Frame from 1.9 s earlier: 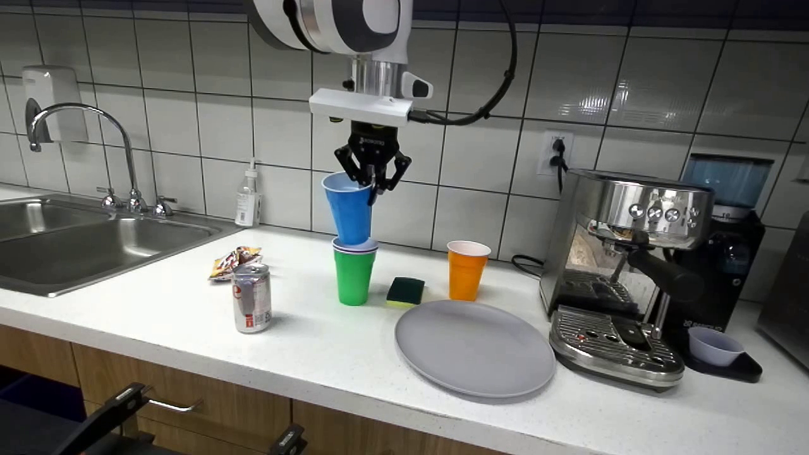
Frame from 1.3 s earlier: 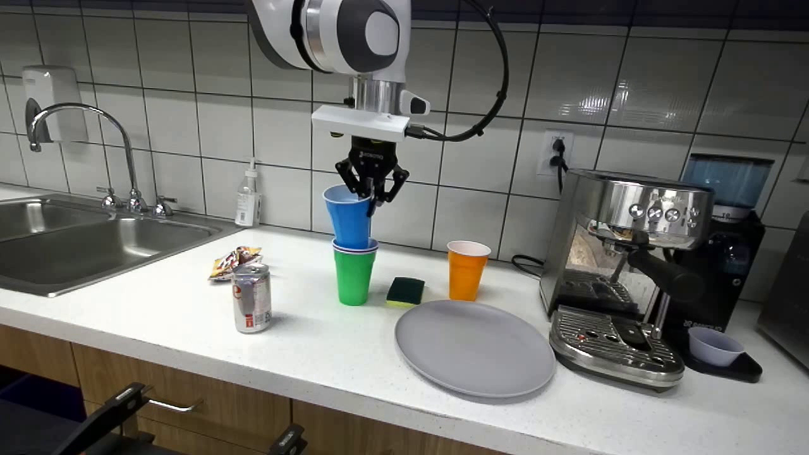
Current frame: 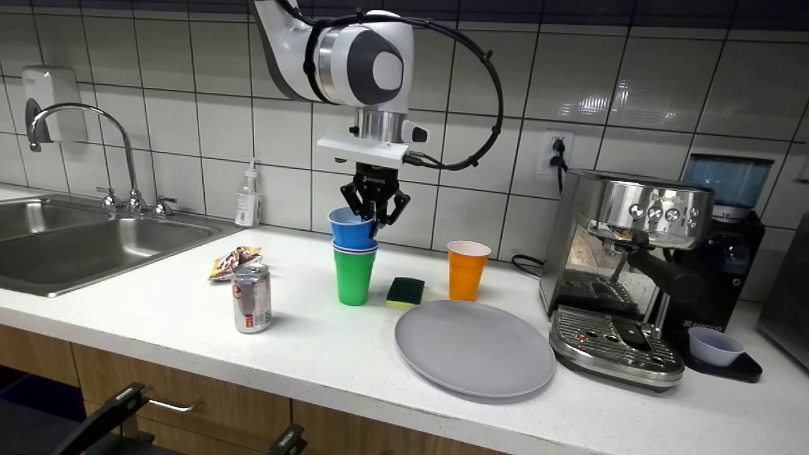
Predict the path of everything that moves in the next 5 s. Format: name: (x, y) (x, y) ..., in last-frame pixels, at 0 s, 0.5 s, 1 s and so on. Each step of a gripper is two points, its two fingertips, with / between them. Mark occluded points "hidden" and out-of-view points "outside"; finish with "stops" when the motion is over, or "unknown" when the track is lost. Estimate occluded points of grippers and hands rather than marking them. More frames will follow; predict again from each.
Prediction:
blue plastic cup: (354, 243) (355, 255) (355, 265) stops
gripper: (373, 240)/(370, 240) (380, 243)/(366, 240) (397, 242)/(359, 234) (414, 238)/(372, 229) (428, 236)/(387, 227) (428, 237)/(388, 228) (428, 237)/(388, 228) (430, 240)/(394, 230) (449, 243)/(422, 232) (462, 247)/(443, 234) (466, 251)/(453, 238)

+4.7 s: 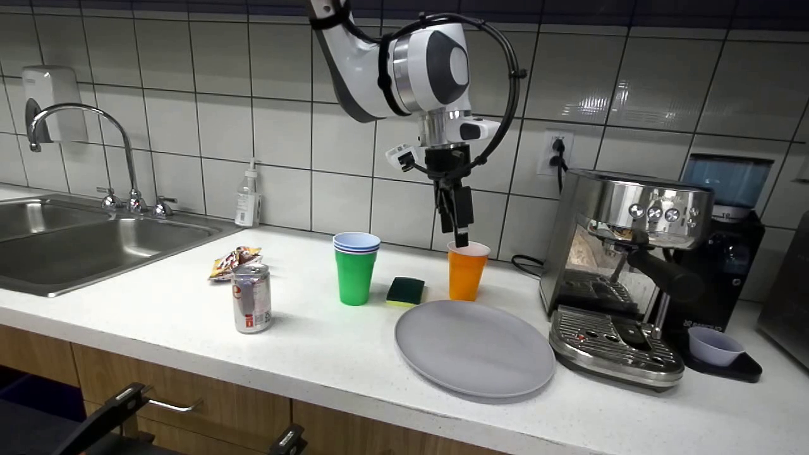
orange plastic cup: (466, 270) (466, 270) (466, 270) (466, 270) (466, 270) (466, 271) (468, 270) (473, 267) (478, 260) (479, 250) (467, 236)
gripper: (464, 248)/(448, 235) (467, 252)/(454, 240) (468, 259)/(459, 247) (468, 268)/(460, 256) (467, 272)/(461, 262) (469, 271)/(467, 268) (475, 264)/(474, 264) (480, 260)/(480, 259) (487, 246)/(486, 245) (489, 240)/(488, 239) (476, 227)/(475, 226)

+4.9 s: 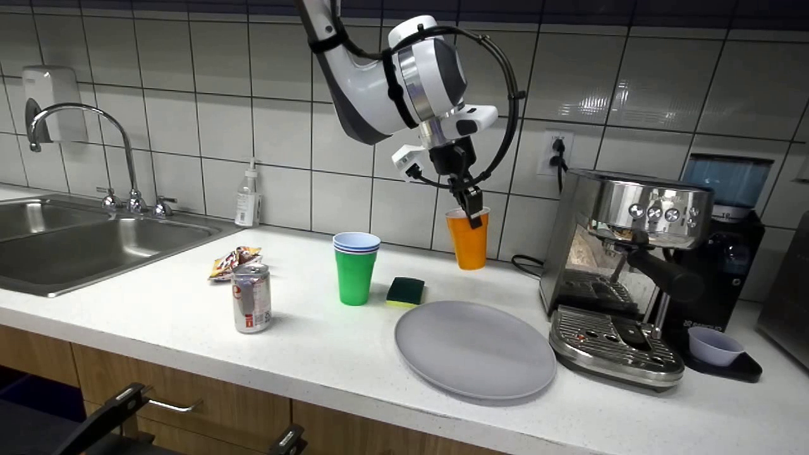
orange plastic cup: (469, 238) (452, 227) (435, 216) (414, 203) (393, 191) (377, 192) (360, 194) (354, 199) (355, 207) (356, 215) (357, 222)
gripper: (478, 228)/(477, 228) (464, 217)/(463, 216) (444, 206)/(443, 205) (425, 191)/(424, 190) (402, 181)/(401, 180) (373, 181)/(372, 180) (361, 184)/(361, 183) (367, 187)/(366, 186) (367, 194)/(366, 193) (366, 203)/(365, 202) (368, 209)/(367, 208)

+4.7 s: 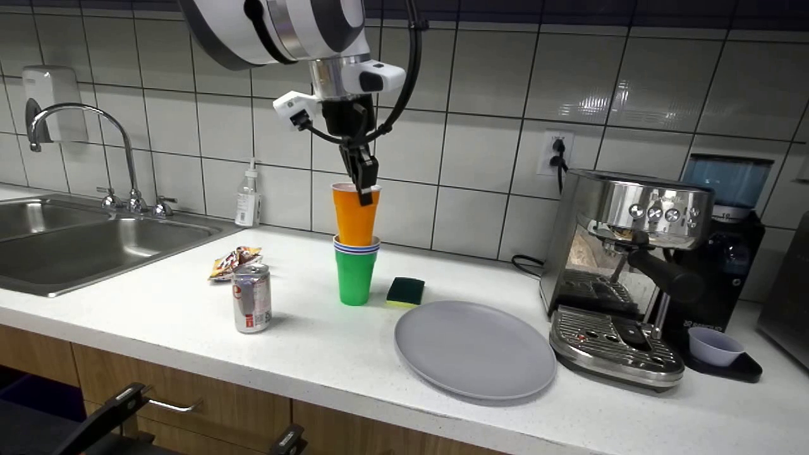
orange plastic cup: (356, 217) (357, 225) (357, 232) (358, 239) (357, 244) (357, 249) (359, 256) (360, 261) stops
gripper: (367, 205)/(365, 204) (368, 211)/(367, 210) (368, 217)/(367, 216) (368, 225)/(367, 224) (364, 228)/(363, 227) (363, 233)/(362, 232) (369, 241)/(368, 239) (375, 245)/(364, 235) (379, 240)/(362, 224) (384, 229)/(361, 215) (379, 225)/(345, 213)

